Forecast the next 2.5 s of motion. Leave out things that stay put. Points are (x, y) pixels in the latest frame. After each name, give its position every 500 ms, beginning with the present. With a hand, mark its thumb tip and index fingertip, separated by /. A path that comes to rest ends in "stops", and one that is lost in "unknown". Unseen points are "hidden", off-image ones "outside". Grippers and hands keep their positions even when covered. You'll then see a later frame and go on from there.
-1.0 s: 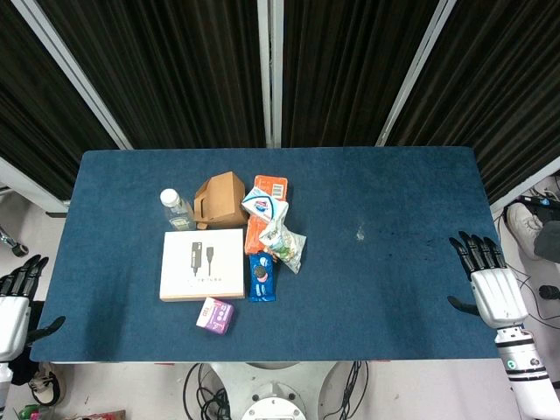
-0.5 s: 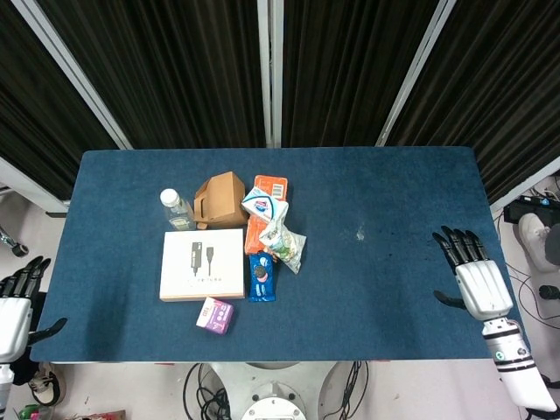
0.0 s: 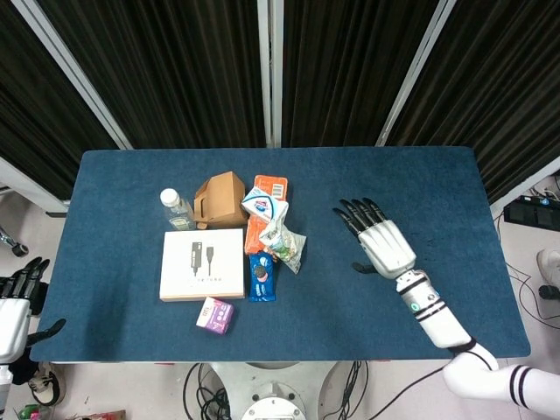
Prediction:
white and green snack bag: (282, 239) (282, 239) (282, 239) (284, 245) (291, 244) (289, 218)
right robot hand: (352, 264)/(333, 208) (312, 251)/(284, 200) (295, 253)/(265, 204) (287, 251)/(266, 219) (295, 244)/(285, 229) (304, 225)/(298, 208)

